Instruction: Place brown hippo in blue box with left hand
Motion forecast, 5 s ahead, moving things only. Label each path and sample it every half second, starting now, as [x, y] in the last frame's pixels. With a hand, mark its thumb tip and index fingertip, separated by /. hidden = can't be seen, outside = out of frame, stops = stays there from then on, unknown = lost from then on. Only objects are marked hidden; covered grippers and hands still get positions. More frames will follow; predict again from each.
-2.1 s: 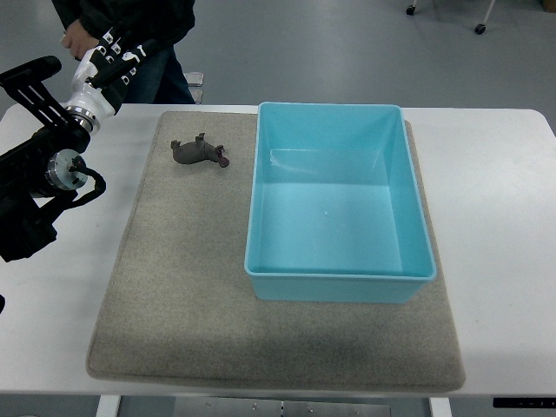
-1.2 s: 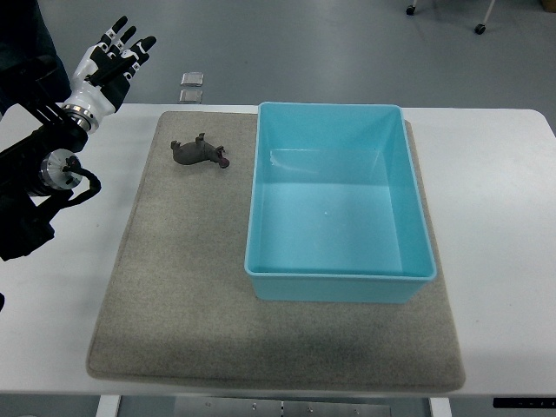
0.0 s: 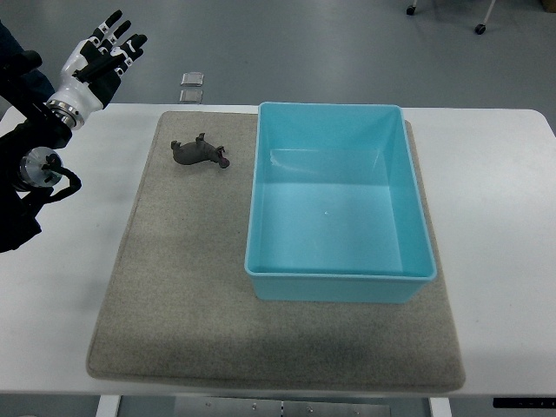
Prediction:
brown toy hippo: [199, 152] [199, 152] [199, 152] [199, 152] [199, 152] [199, 152] [199, 152] [199, 152] [200, 152] [201, 149] [211, 104]
black and white robot hand: [145, 38]/[120, 11] [160, 49]/[139, 2] [187, 99]/[183, 33] [182, 131]/[193, 64] [179, 148]/[189, 88] [186, 160]/[197, 107] [190, 166]/[202, 123] [192, 163]/[201, 132] [195, 163]/[203, 138] [197, 159]/[206, 136] [207, 114]/[215, 92]

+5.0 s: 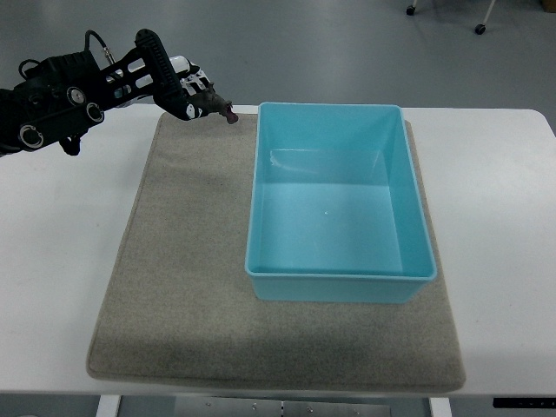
brown toy hippo: [209, 102] [255, 140] [301, 177] [347, 214] stops
black and white robot hand: [205, 113]/[214, 90] [250, 150]/[262, 127] [296, 186]/[310, 164] [341, 222]/[357, 200] [339, 230]/[372, 181] [353, 198]/[387, 136] [329, 60]/[316, 20] [253, 10]/[224, 0] [192, 12]/[162, 0] [172, 37]/[144, 19] [169, 44]/[140, 25]

